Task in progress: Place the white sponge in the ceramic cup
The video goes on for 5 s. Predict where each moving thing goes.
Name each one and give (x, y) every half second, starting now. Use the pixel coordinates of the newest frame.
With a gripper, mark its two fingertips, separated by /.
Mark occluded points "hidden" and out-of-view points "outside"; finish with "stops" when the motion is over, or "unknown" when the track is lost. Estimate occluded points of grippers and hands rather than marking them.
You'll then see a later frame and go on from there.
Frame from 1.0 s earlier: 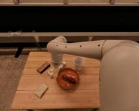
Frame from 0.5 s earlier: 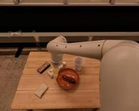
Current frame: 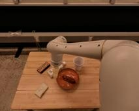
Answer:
white sponge: (41, 90) (41, 90) (41, 90) (41, 90) (41, 90) (41, 90) (41, 90) (41, 90) (42, 90) (43, 89) (46, 79)
robot's right gripper: (55, 78)/(55, 65) (55, 78)/(55, 65) (55, 78)/(55, 65) (55, 78)/(55, 65) (45, 83)/(43, 68) (36, 92)/(29, 78) (39, 95)/(32, 82) (40, 98)/(34, 85) (41, 96)/(37, 88) (41, 91)/(40, 90) (43, 83)/(43, 81)

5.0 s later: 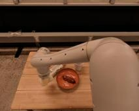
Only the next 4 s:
white sponge: (46, 79) (53, 73) (59, 66) (65, 61) (69, 60) (73, 59) (76, 60) (78, 62) (78, 63)
robot's right gripper: (43, 83)/(43, 81) (54, 73)/(54, 71) (62, 66)/(61, 65) (65, 62)/(65, 60) (70, 60)/(70, 59) (71, 62)/(72, 57) (72, 65)/(77, 53) (71, 65)/(76, 53) (71, 64)/(76, 52)

